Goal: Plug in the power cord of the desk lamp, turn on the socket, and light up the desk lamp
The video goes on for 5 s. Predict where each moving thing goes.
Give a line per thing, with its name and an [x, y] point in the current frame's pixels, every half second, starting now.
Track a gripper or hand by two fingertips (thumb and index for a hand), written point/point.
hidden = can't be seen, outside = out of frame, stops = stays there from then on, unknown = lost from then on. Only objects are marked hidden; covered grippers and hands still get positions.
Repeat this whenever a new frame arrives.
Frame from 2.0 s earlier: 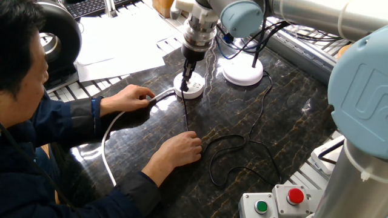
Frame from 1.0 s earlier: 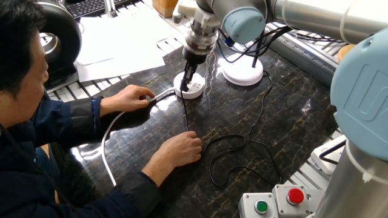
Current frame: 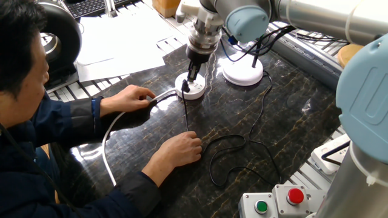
desk lamp with white base: [244, 67] [244, 67] [244, 67] [244, 67] [244, 67] [234, 68] stops
hand on the right: [186, 133]/[195, 134] [186, 133]/[195, 134] [183, 129]/[196, 132] [202, 107]/[215, 109] [239, 74]/[248, 72] [243, 63]/[251, 61] [239, 63]/[246, 62] [225, 74]/[231, 73] [199, 94]/[205, 94] [174, 114]/[179, 114] [175, 117]/[181, 118]
gripper: [190, 81]/[190, 81] [195, 70]/[195, 70] [202, 52]/[202, 52] [205, 51]/[205, 51] [211, 55]/[211, 55] [214, 53]/[214, 53] [212, 48]/[212, 48] [211, 45]/[211, 45] [218, 46]/[218, 46] [223, 48]/[223, 48] [224, 51]/[224, 51]

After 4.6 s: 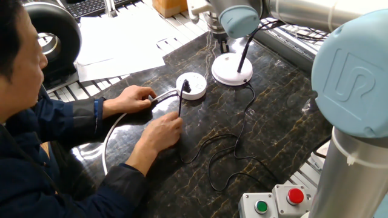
gripper: [223, 48]/[223, 48] [224, 51]/[224, 51] [224, 54]/[224, 53] [218, 58]/[218, 58] [220, 62]/[220, 62] [209, 70]/[209, 69] [198, 72]/[199, 72] [203, 69]/[203, 69] [206, 66]/[207, 65] [193, 63]/[193, 62] [197, 61]/[198, 60]

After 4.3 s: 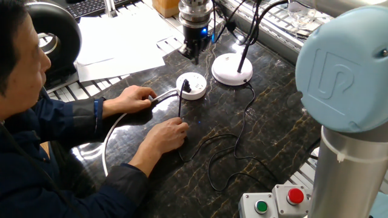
gripper: [198, 64]/[198, 64] [194, 63]/[194, 62] [207, 53]/[207, 53] [218, 52]/[219, 51] [227, 51]/[227, 51] [229, 51]/[229, 51] [228, 53]/[228, 53] [228, 55]/[228, 55] [228, 57]/[228, 56] [226, 58]/[226, 57] [224, 56]/[224, 56]

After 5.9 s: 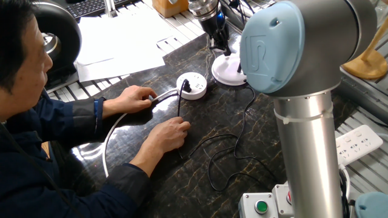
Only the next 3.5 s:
gripper: [228, 55]/[228, 55] [228, 56]/[228, 55] [228, 57]/[228, 57] [227, 58]/[227, 58] [226, 58]/[226, 57] [218, 55]/[218, 54] [197, 54]/[197, 54] [190, 42]/[190, 42]

